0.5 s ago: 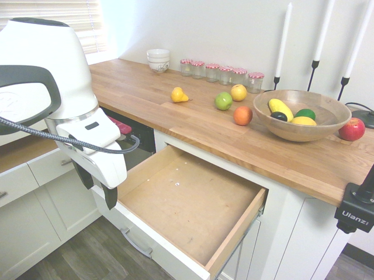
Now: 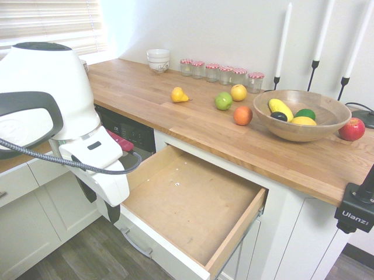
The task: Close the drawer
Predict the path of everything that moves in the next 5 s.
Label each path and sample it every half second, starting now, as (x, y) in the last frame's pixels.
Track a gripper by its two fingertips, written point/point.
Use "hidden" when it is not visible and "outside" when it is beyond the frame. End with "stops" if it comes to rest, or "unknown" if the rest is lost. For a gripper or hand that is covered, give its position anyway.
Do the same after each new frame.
white wooden drawer: (181, 211) (181, 211) (181, 211) (181, 211) (181, 211) (181, 211) (181, 211) (185, 208) (194, 201) (202, 194) (209, 188)
gripper: (116, 219)/(96, 201) (115, 263)/(96, 243) outside/(105, 273) outside/(113, 262) (133, 278)/(118, 264) (129, 272)/(122, 266) (130, 256)/(130, 256) (142, 249)/(142, 249) (157, 229)/(157, 229) (174, 212)/(174, 212) (188, 197)/(188, 197)

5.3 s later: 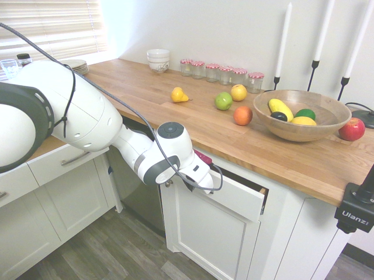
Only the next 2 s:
gripper: (192, 188)/(192, 188) (199, 185)/(199, 185) (199, 185)/(199, 185) (191, 208)/(191, 208) (178, 215)/(178, 215)

